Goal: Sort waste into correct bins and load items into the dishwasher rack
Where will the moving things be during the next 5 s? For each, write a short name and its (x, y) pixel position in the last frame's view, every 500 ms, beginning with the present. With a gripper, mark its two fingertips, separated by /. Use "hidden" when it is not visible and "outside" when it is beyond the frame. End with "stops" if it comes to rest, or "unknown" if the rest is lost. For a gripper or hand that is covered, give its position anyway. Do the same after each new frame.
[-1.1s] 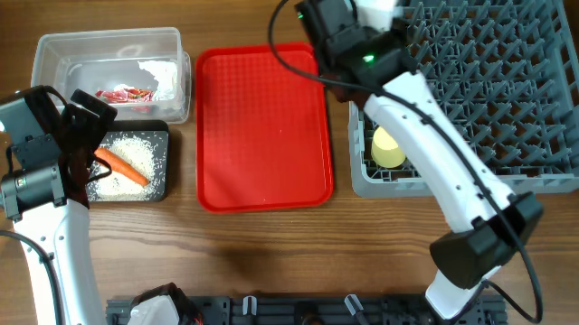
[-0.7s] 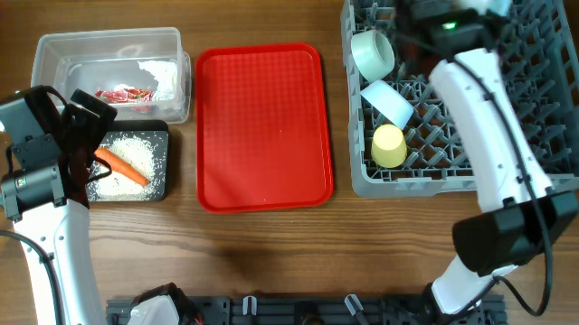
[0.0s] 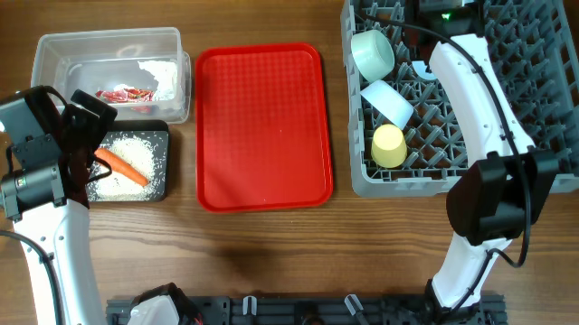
robot's right gripper: (480, 19)/(481, 19) (442, 27)/(484, 17) (438, 15)/(493, 10) (399, 4)/outside (381, 20)/(438, 9) (361, 19)/(413, 9) (429, 97)/(505, 78) (450, 156)/(533, 133) (434, 133)/(502, 120) (413, 166)/(468, 158) (418, 166)/(469, 165)

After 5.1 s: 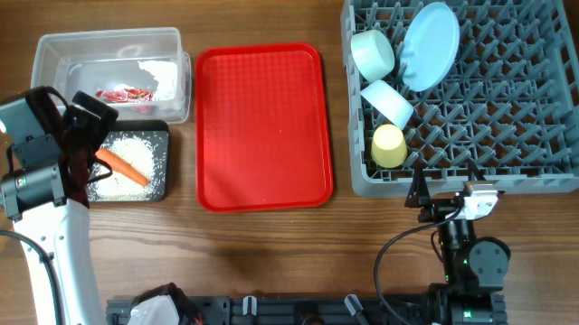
robot's left gripper: (73, 148)/(100, 105) (73, 148)/(100, 105) (70, 142)/(102, 99) (106, 140)/(156, 128) (129, 163)/(177, 158) (135, 167)/(183, 162) (142, 173)/(188, 167) stops

